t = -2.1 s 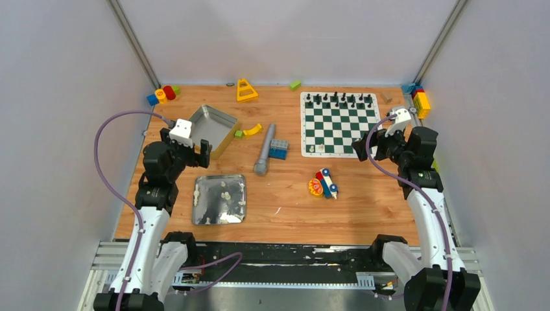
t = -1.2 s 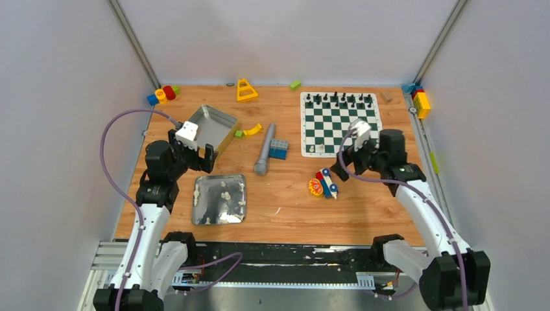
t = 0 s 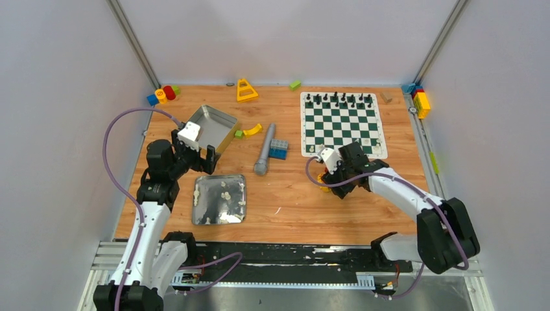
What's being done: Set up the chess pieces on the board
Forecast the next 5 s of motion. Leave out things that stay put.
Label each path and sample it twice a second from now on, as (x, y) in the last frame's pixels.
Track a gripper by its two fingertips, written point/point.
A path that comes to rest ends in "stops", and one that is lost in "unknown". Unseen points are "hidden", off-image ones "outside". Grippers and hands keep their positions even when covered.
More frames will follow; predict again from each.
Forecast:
green and white chessboard: (342, 125) (342, 125) (342, 125) (342, 125) (342, 125) (342, 125) (342, 125) (342, 125) (342, 126) (341, 135) (333, 153)
colorful toy car: (333, 181) (356, 180) (378, 180) (396, 180) (397, 180) (398, 180) hidden hidden hidden (397, 180) (396, 184)
gray microphone: (265, 150) (265, 150) (265, 150) (263, 150) (253, 148) (244, 146) (240, 143) stops
blue and gray brick: (278, 149) (278, 149) (278, 149) (277, 149) (269, 148) (263, 147) stops
robot's right gripper: (335, 192)/(343, 182) (395, 195)/(408, 191) (395, 193)/(419, 187) (324, 166)/(337, 147) (290, 155)/(296, 144) (273, 151)/(280, 136) (330, 124)/(338, 119) (338, 138)/(341, 136) (339, 142)/(340, 142) (338, 152)/(339, 151) (328, 173)/(329, 172)

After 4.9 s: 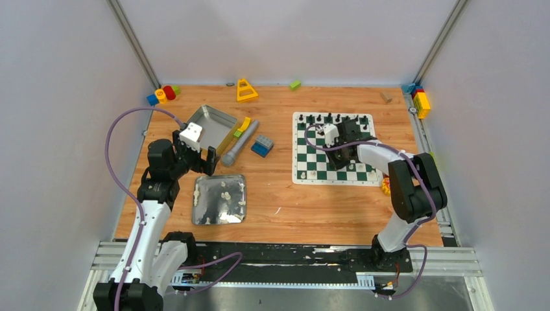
green and white chessboard: (335, 149) (328, 164) (322, 177) (320, 183) stops
robot's left gripper: (197, 145)/(219, 155) (195, 144)/(217, 153) (194, 144)/(216, 153) (194, 144)/(216, 153) (194, 143)/(216, 153) (193, 142)/(215, 152) (193, 141)/(215, 152) (189, 141)/(212, 151) (188, 142)/(211, 152) (206, 165)/(220, 183) (223, 185)/(230, 201)
robot's right gripper: (331, 167)/(331, 167) (320, 187)/(321, 186) (311, 201)/(312, 200) (309, 207)/(310, 206) (296, 185)/(298, 181) (287, 176)/(288, 174) (284, 176)/(285, 174) (276, 185)/(277, 183) (275, 184)/(276, 182) (283, 171)/(286, 164) (307, 166)/(311, 160)

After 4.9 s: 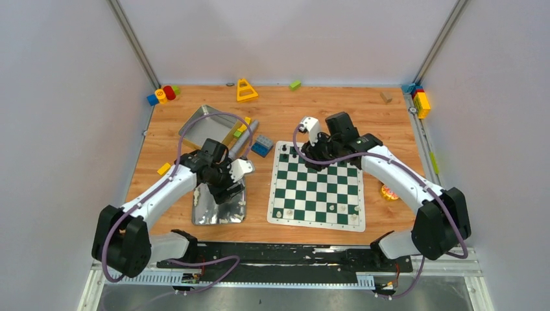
white chess piece: hidden (228, 198) hidden hidden hidden hidden hidden (321, 217) hidden (321, 217) (321, 217)
robot's left gripper: (223, 184)/(230, 200) (227, 191)/(230, 199) (234, 190)/(234, 190) (262, 182)/(262, 182) (309, 204)/(309, 204) (322, 215)/(322, 215) (323, 219)/(323, 219) (325, 217)/(325, 218) (325, 207)/(324, 223) (291, 186)/(290, 209) (225, 178)/(233, 192)
robot's right gripper: (306, 166)/(309, 160) (308, 170)/(311, 165) (310, 170)/(313, 166) (333, 153)/(336, 151) (359, 143)/(363, 142) (359, 142)/(363, 140) (358, 142)/(362, 141) (358, 142)/(362, 141) (357, 142)/(361, 141) (355, 143)/(359, 141) (341, 148)/(347, 145)

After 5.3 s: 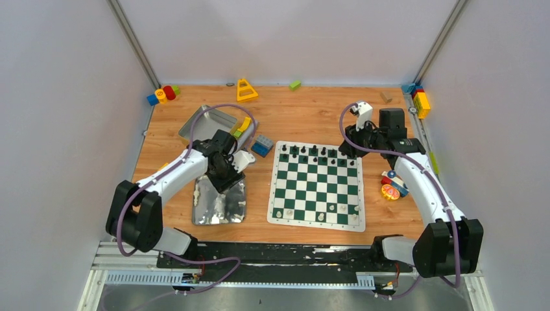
white chess pawn: (224, 195) (224, 195) (224, 195) (224, 195) hidden hidden hidden (279, 204) stops
robot's left gripper: (220, 183)/(227, 193) (223, 191)/(227, 196) (223, 195)/(226, 198) (224, 194)/(225, 195) (245, 176)/(245, 177) (279, 198)/(279, 199) (279, 204)/(279, 204) (280, 204)/(280, 204) (280, 200)/(281, 206) (272, 183)/(274, 200) (222, 177)/(229, 189)

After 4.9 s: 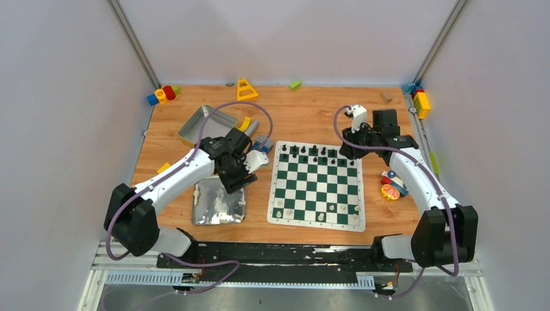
white chess pawn: hidden (223, 184) (223, 184) (223, 184) (223, 184) hidden hidden (290, 204) stops
robot's left gripper: (230, 178)/(237, 192) (217, 174)/(225, 183) (219, 176)/(224, 182) (222, 182)/(226, 186) (225, 185)/(225, 185) (266, 176)/(266, 176) (290, 203)/(290, 203) (291, 205)/(291, 205) (291, 203)/(291, 205) (291, 198)/(292, 207) (287, 180)/(289, 195)

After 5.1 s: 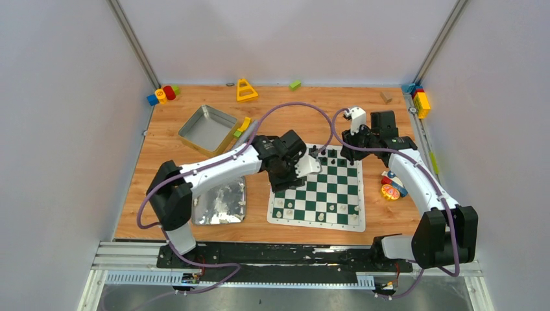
robot's left gripper: (280, 174)/(283, 190) (231, 166)/(240, 182) (209, 174)/(221, 187) (202, 182)/(214, 193) (232, 186)/(235, 198) (239, 196)/(240, 206) (241, 199)/(242, 204) (240, 203)/(240, 204) (257, 184)/(257, 184) (280, 182)/(280, 183) (280, 185)/(280, 185)
robot's right gripper: (342, 153)/(346, 151) (341, 154)/(347, 151) (336, 156)/(350, 148) (332, 158)/(352, 145) (331, 158)/(350, 146) (331, 159)/(350, 146) (331, 160)/(349, 147) (331, 160)/(349, 148) (331, 160)/(350, 148) (340, 157)/(360, 147) (351, 153)/(374, 147)

